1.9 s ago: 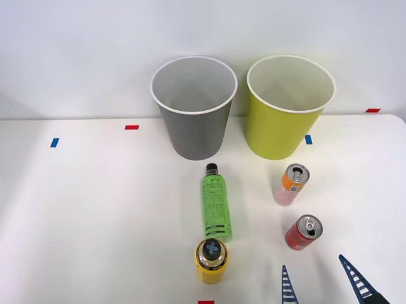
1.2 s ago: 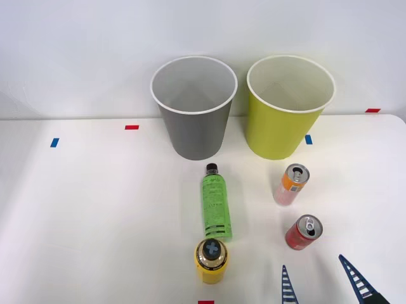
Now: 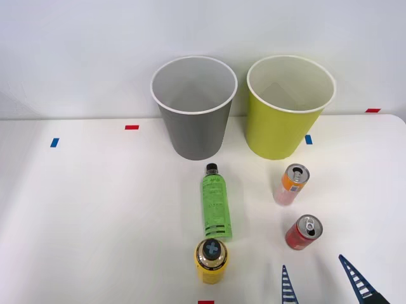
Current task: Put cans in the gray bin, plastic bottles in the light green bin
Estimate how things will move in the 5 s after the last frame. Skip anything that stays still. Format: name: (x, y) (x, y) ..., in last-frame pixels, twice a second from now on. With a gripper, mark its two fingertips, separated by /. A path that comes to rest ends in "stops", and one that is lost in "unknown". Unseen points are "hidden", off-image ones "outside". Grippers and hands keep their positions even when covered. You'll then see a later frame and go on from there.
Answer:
robot's right gripper: (287, 268)/(339, 259) (287, 268)/(339, 259) (287, 268)/(339, 259) (287, 268)/(339, 259) (286, 274)/(337, 265) (294, 268)/(345, 262) (292, 261)/(343, 256) (286, 245)/(334, 241) (282, 227)/(327, 223) (281, 224)/(326, 220) (293, 223)/(318, 220)

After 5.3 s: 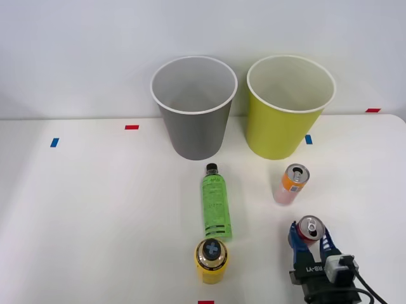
red soda can: (306, 233) (301, 229) (292, 206) (272, 157) (245, 106) (212, 74) (187, 51) (187, 51) hidden hidden hidden
robot's right gripper: (300, 222)/(308, 221) (296, 217)/(300, 217) (286, 192)/(290, 191) (262, 138)/(266, 137) (234, 87)/(239, 86) (201, 54)/(205, 53) (178, 37)/(182, 36) (169, 40)/(192, 34) (163, 46)/(206, 31) (197, 74)/(244, 61) (240, 110)/(291, 95)

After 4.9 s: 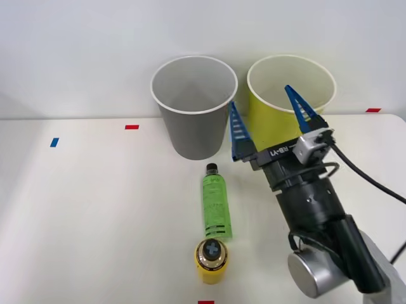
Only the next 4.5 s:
robot's right gripper: (234, 103)/(284, 88) (277, 161)/(328, 150) (303, 197)/(355, 193) (315, 215)/(369, 215) (311, 231)/(365, 230) (305, 262)/(360, 260) (297, 280)/(352, 279) (302, 288)/(358, 286) stops

